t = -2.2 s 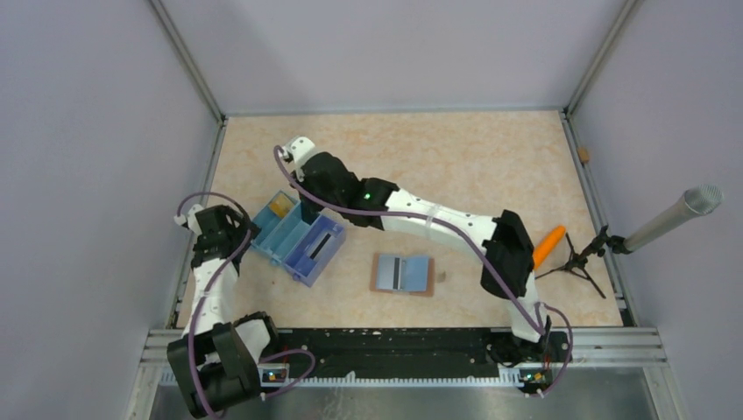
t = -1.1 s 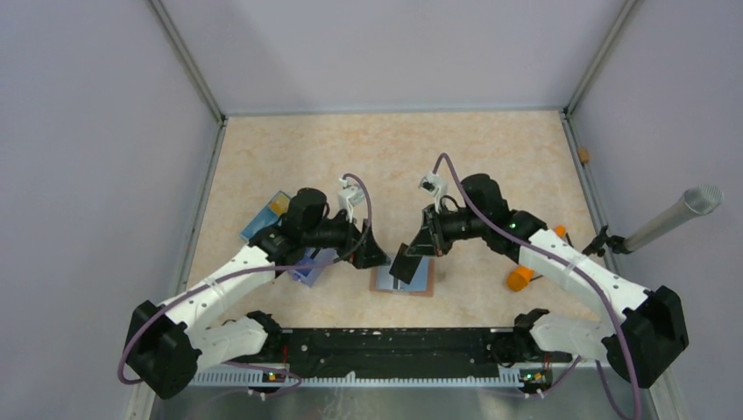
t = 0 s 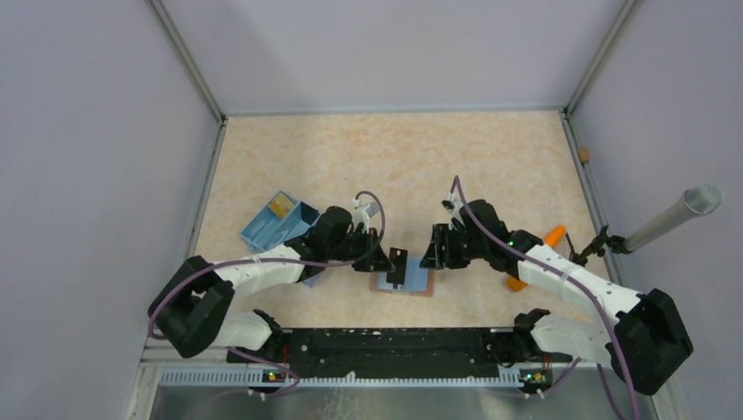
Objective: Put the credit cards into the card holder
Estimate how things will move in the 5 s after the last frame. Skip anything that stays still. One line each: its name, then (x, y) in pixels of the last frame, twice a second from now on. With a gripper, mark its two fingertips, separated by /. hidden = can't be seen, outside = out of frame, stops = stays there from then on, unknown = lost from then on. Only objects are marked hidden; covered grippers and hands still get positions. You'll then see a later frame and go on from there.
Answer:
black credit card: (397, 266) (394, 268) (398, 269) (400, 272) (401, 273) (404, 275) (408, 274) (411, 273) (413, 273) (417, 273) (424, 273)
robot's left gripper: (395, 269)/(395, 269) (393, 271)/(393, 271) (397, 271)/(397, 271) (398, 274)/(398, 274) (398, 276)/(398, 276) (403, 277)/(403, 277) (408, 276)/(409, 276) (395, 270)/(408, 270) (399, 271)/(413, 271) (411, 274)/(423, 274) (419, 273)/(431, 272)
robot's right gripper: (421, 264)/(433, 263) (422, 273)/(432, 274) (428, 280)/(428, 280) (428, 281)/(429, 281) (428, 281)/(429, 281) (428, 281)/(429, 281) (430, 280)/(431, 280) (436, 277)/(436, 277) (436, 278)/(438, 279) (432, 278)/(441, 279) (434, 278)/(445, 280)

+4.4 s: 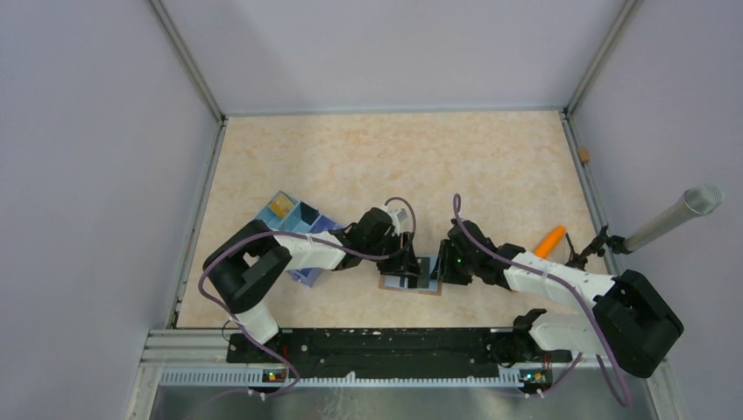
black credit card: (416, 273) (423, 273) (428, 273) (427, 272) (426, 272) (421, 271) (411, 269) (403, 267) stops
robot's left gripper: (409, 274)/(422, 274) (417, 274)/(430, 273) (419, 263)/(433, 262) (392, 264)/(411, 263) (386, 270)/(404, 269) (387, 271)/(404, 270) (386, 267)/(403, 266) (379, 263)/(397, 262) (334, 243)/(358, 237) (279, 232)/(308, 217) (232, 245)/(253, 218)
robot's right gripper: (431, 277)/(441, 279) (434, 279)/(444, 281) (435, 272)/(445, 274) (437, 274)/(443, 276) (436, 274)/(440, 275) (429, 269)/(431, 269) (415, 266)/(418, 266) (408, 258)/(415, 259) (384, 262)/(394, 262) (351, 226)/(370, 218) (313, 217)/(331, 204)

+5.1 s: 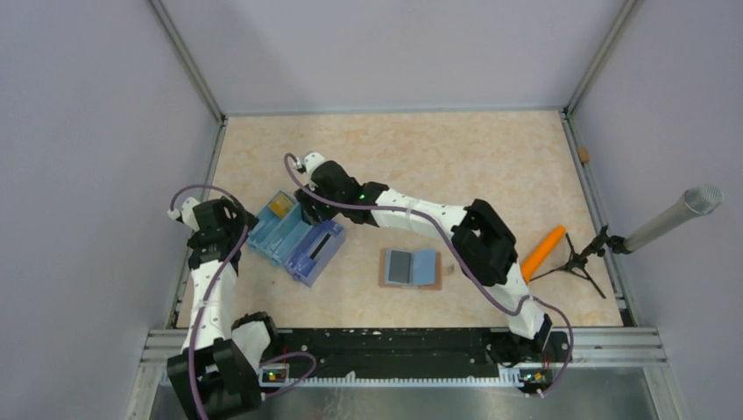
gold credit card: (280, 205) (280, 205) (280, 205) (280, 205) (280, 205) (280, 205) (280, 205) (284, 208) (294, 215) (301, 218) (300, 218)
blue three-compartment tray: (295, 238) (295, 238) (295, 238) (295, 238) (295, 238) (295, 238) (295, 238) (299, 238) (316, 236) (331, 232) (331, 232)
robot's left gripper: (229, 246)/(249, 219) (235, 246)/(252, 223) (236, 244)/(253, 222) (237, 244)/(254, 221) (238, 243)/(255, 221) (239, 241)/(258, 220) (237, 223)/(262, 204) (252, 217)/(276, 200) (285, 230)/(309, 215) (272, 223)/(300, 208) (269, 230)/(296, 216)
robot's right gripper: (306, 216)/(324, 202) (308, 212)/(323, 200) (309, 210)/(322, 198) (308, 207)/(317, 198) (304, 203)/(312, 196) (298, 210)/(313, 195) (325, 223)/(343, 210) (341, 230)/(354, 225) (358, 209)/(367, 206) (352, 203)/(366, 196) (354, 200)/(372, 193)

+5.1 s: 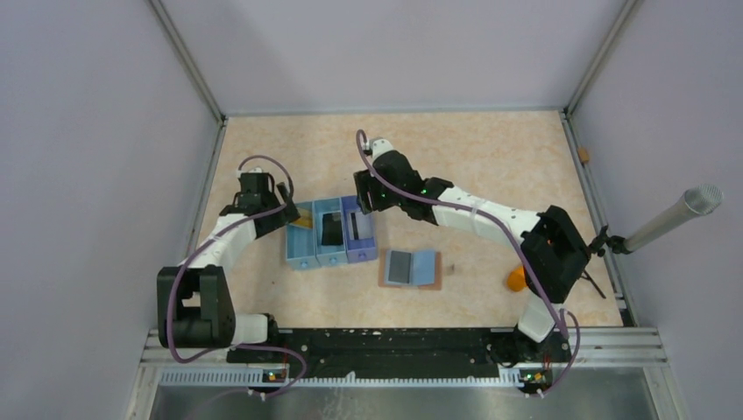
gold credit card: (300, 218) (298, 218) (297, 217) (298, 219) (297, 219) (296, 218) (302, 221) (338, 241) (374, 260) (395, 263) (417, 270)
robot's left gripper: (270, 229)/(295, 216) (268, 223)/(287, 214) (279, 217)/(285, 214) (277, 220)/(294, 211) (279, 224)/(294, 217) (278, 218)/(284, 215) (277, 207)/(277, 207) (307, 201)/(307, 201) (369, 247)/(369, 247) (378, 249)/(387, 261) (379, 260)/(397, 262)
robot's right gripper: (358, 202)/(376, 194) (366, 201)/(385, 194) (368, 201)/(387, 194) (371, 205)/(390, 198) (371, 205)/(390, 198) (371, 205)/(390, 198) (372, 204)/(391, 198) (379, 219)/(400, 208) (381, 249)/(391, 234) (391, 265)/(392, 265) (423, 269)/(423, 269)

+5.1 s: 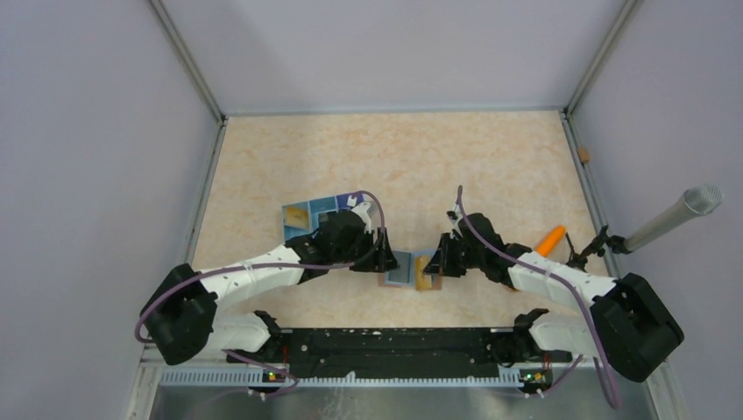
gold credit card: (424, 273) (420, 273) (418, 272) (416, 272) (413, 270) (411, 267) (411, 264) (403, 261) (414, 260) stops
robot's right gripper: (424, 270)/(425, 270) (420, 269)/(421, 269) (418, 271)/(419, 271) (418, 272)/(418, 272) (416, 268)/(416, 268) (415, 264)/(416, 264) (416, 262)/(417, 262) (405, 259)/(406, 260) (415, 255)/(428, 258) (414, 258)/(422, 259) (409, 259)/(419, 260)

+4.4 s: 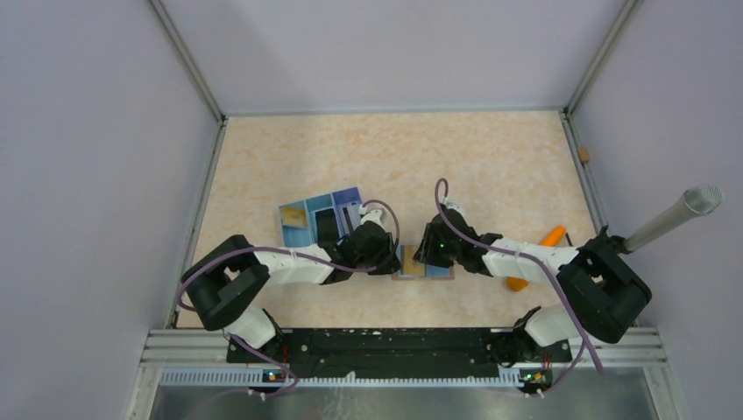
robot's left gripper: (391, 266)/(400, 266) (393, 265)/(401, 265) (378, 256)/(402, 260) (278, 214)/(310, 204) (268, 228)/(298, 219) (265, 230)/(294, 221) (265, 230)/(289, 221) (266, 223)/(283, 217) (271, 228)/(293, 218) (270, 229)/(289, 221) (278, 222)/(283, 220)
robot's right gripper: (415, 257)/(423, 259) (409, 259)/(419, 260) (414, 248)/(436, 249) (423, 238)/(447, 238) (426, 243)/(449, 243) (424, 246)/(446, 246) (422, 246)/(444, 246) (421, 247)/(442, 247) stops

